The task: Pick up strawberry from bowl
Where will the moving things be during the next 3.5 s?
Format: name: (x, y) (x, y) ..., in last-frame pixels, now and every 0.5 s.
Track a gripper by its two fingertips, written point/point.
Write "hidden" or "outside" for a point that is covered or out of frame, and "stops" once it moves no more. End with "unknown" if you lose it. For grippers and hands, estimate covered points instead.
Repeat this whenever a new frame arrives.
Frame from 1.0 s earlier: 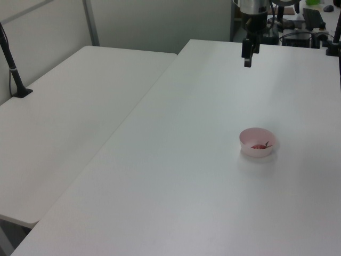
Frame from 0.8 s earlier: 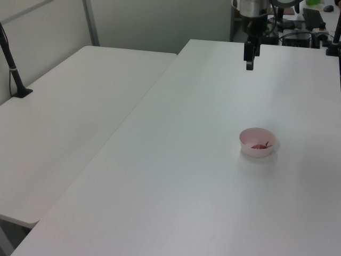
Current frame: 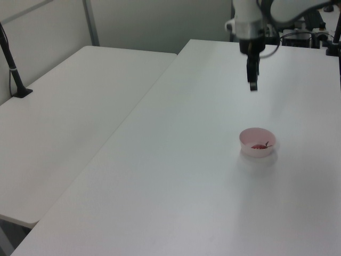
red strawberry: (260, 149) (260, 149) (260, 149) (257, 147) (258, 143) (257, 127) (259, 95) (262, 98)
gripper: (256, 78)/(254, 92) (257, 120)/(259, 134) (259, 132)/(261, 147) (257, 143)/(259, 157) (258, 145)/(259, 153) (256, 128)/(257, 135) (259, 95)/(259, 100) (262, 98)/(261, 104)

